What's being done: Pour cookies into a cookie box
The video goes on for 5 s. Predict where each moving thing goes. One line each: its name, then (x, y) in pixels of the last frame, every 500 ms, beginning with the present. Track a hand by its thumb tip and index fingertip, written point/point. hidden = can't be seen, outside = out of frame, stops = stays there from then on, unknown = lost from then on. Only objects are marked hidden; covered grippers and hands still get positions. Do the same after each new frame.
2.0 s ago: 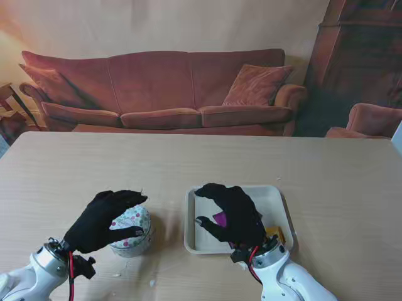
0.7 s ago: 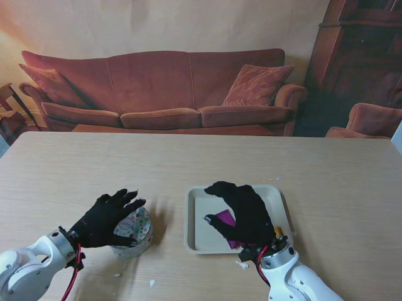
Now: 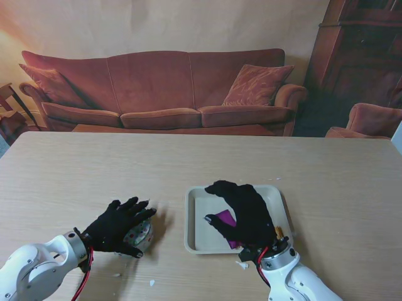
round polka-dot lid: (128, 225) (128, 225) (128, 225) (127, 225) (120, 214) (88, 197) (67, 201) (75, 208) (76, 206) (81, 206) (80, 213)
left robot hand: (142, 255)/(156, 211) (140, 254)/(155, 209) (138, 253)/(155, 208) (138, 251)/(153, 205) (130, 240)/(144, 192) (100, 220)/(108, 174) (84, 218)/(84, 179) (94, 223)/(89, 192) (96, 218)/(88, 193) (99, 212)/(91, 195) (100, 207)/(93, 196)

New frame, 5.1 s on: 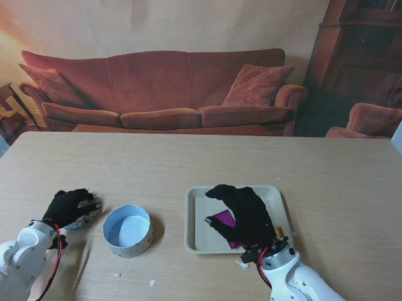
white rectangular tray: (237, 219) (237, 219) (237, 219) (237, 219) (237, 219) (237, 219) (236, 219) (233, 217) (232, 212) (228, 207) (227, 205)
purple cookie packet: (226, 223) (226, 223) (226, 223) (226, 223) (226, 223) (226, 223) (225, 222) (224, 220) (223, 215) (218, 210) (215, 206)
purple cookie packet: (240, 240) (240, 240) (240, 240) (240, 240) (240, 240) (240, 240) (239, 240) (238, 238) (235, 233) (228, 228) (222, 224)
yellow cookie packet: (269, 236) (269, 236) (269, 236) (269, 236) (269, 236) (269, 236) (269, 236) (267, 234) (264, 229) (258, 226) (253, 225)
dark grey cookie packet: hidden hidden (250, 214) (250, 214) (250, 214) (250, 214) (249, 214) (248, 212) (248, 208) (243, 204) (241, 202)
left robot hand: (100, 206)/(93, 196) (98, 200)/(92, 190) (98, 203)/(95, 181) (118, 220)/(122, 188) (136, 234)/(142, 200) (138, 234)/(144, 200) (135, 233)/(141, 199) (135, 232)/(141, 200) (132, 229)/(138, 200) (131, 226)/(135, 201) (130, 224)/(134, 200)
right robot hand: (205, 219)/(205, 194) (205, 219)/(206, 194) (227, 205)/(229, 180) (267, 200)/(273, 180) (281, 213)/(293, 196) (273, 211)/(285, 195) (271, 211)/(283, 196) (268, 212)/(279, 195) (268, 207)/(279, 192) (265, 202)/(277, 192) (263, 200)/(277, 193)

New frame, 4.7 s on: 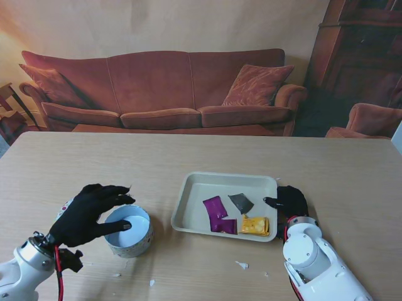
white rectangular tray: (227, 206) (226, 204) (228, 202) (231, 198) (230, 193) (215, 185) (191, 179) (173, 179) (170, 178) (165, 173) (163, 170)
purple cookie packet: (215, 208) (214, 205) (208, 203) (198, 204) (191, 202) (176, 197) (155, 197) (143, 203) (145, 202) (142, 198) (142, 199)
purple cookie packet: (224, 226) (220, 223) (219, 220) (214, 215) (205, 207) (189, 201) (167, 200) (153, 205) (152, 203) (148, 199) (149, 200)
yellow cookie packet: (255, 225) (251, 226) (248, 225) (239, 221) (228, 214) (214, 208) (194, 204) (179, 205) (178, 202) (174, 197) (174, 195)
dark grey cookie packet: (241, 203) (241, 201) (239, 200) (222, 195) (201, 188) (184, 181) (160, 179) (145, 185) (145, 184) (141, 180) (140, 182)
left robot hand: (131, 225)/(135, 201) (130, 223)/(134, 199) (129, 222)/(133, 199) (128, 221)/(132, 198) (127, 220)/(131, 197) (124, 219)/(127, 196) (121, 218)/(123, 194) (118, 217)/(121, 192) stops
right robot hand: (264, 199)/(276, 193) (263, 200)/(277, 194) (263, 198)/(278, 192) (265, 192)/(281, 187) (266, 188)/(283, 183) (252, 178)/(269, 171) (228, 169)/(245, 159) (207, 166)/(221, 154) (200, 164)/(214, 151) (193, 160)/(206, 145) (190, 157)/(201, 140)

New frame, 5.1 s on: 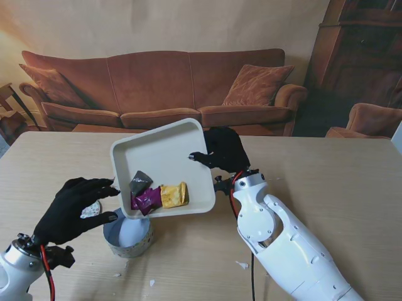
white rectangular tray: (163, 170) (161, 167) (160, 163) (156, 163) (153, 164) (159, 163) (183, 166) (224, 201) (224, 211) (227, 217) (229, 219)
purple cookie packet: (143, 199) (138, 201) (137, 199) (135, 199) (133, 225) (134, 230) stops
purple cookie packet: (149, 200) (138, 206) (134, 207) (134, 208) (135, 228) (138, 231) stops
yellow cookie packet: (174, 195) (162, 193) (158, 190) (156, 188) (128, 217) (121, 228) stops
dark grey cookie packet: (140, 183) (138, 189) (138, 187) (136, 187) (118, 222) (112, 234) stops
left robot hand: (117, 216)/(119, 192) (116, 216)/(119, 191) (116, 216)/(119, 191) (116, 215)/(118, 190) (116, 215)/(117, 190) (115, 215)/(117, 189) (111, 213)/(112, 189) (96, 211)/(97, 184) (92, 216)/(94, 186) (92, 218)/(93, 190) (90, 218)/(90, 191)
right robot hand: (189, 156)/(200, 139) (184, 154)/(195, 134) (182, 151)/(192, 130) (177, 152)/(186, 130) (174, 153)/(183, 131) (181, 152)/(190, 130) (210, 153)/(222, 132) (251, 183)/(263, 167) (258, 200)/(271, 187) (263, 208)/(276, 191) (265, 210)/(277, 191)

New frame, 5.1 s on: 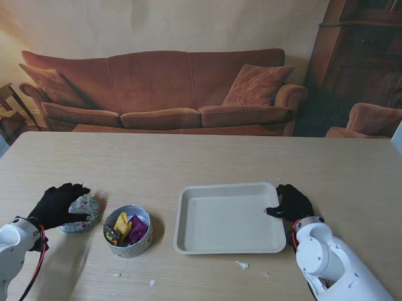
round polka-dot lid: (79, 214) (79, 214) (79, 214) (80, 214) (80, 214) (81, 215) (80, 215) (80, 218) (80, 223) (73, 224) (63, 227)
left robot hand: (90, 218)/(90, 191) (90, 218)/(90, 191) (95, 216)/(95, 189) (99, 214)/(99, 189) (97, 216)/(97, 189) (102, 221)/(102, 193) (102, 224)/(102, 196) (102, 226)/(100, 193) (100, 225)/(99, 192) (90, 223)/(86, 198) (78, 224)/(78, 204)
right robot hand: (265, 211)/(277, 191) (264, 202)/(276, 178) (247, 205)/(258, 172) (225, 220)/(233, 186) (222, 224)/(230, 192) (220, 226)/(227, 196) (219, 226)/(224, 196) (217, 228)/(223, 198) (217, 228)/(222, 199) (217, 227)/(222, 199) (218, 225)/(222, 198)

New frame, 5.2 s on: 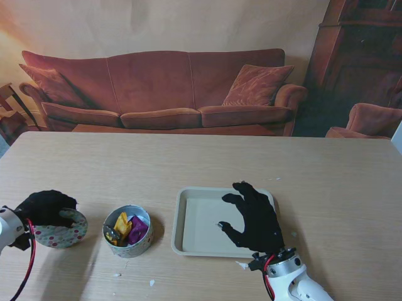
round polka-dot lid: (60, 228) (82, 231) (92, 243) (107, 243) (128, 234) (130, 230) (128, 226) stops
left robot hand: (74, 224)/(75, 207) (80, 234)/(80, 224) (84, 244)/(84, 233) (104, 244)/(104, 232) (134, 223)/(133, 210) (136, 210)/(131, 201) (125, 204)/(121, 199) (123, 205)/(123, 193) (124, 215)/(131, 189) (137, 235)/(146, 207) (136, 241)/(144, 213)
right robot hand: (218, 224)/(222, 198) (219, 223)/(223, 197) (219, 222)/(224, 196) (218, 222)/(222, 196) (214, 224)/(219, 198) (210, 224)/(214, 199) (209, 226)/(212, 201) stops

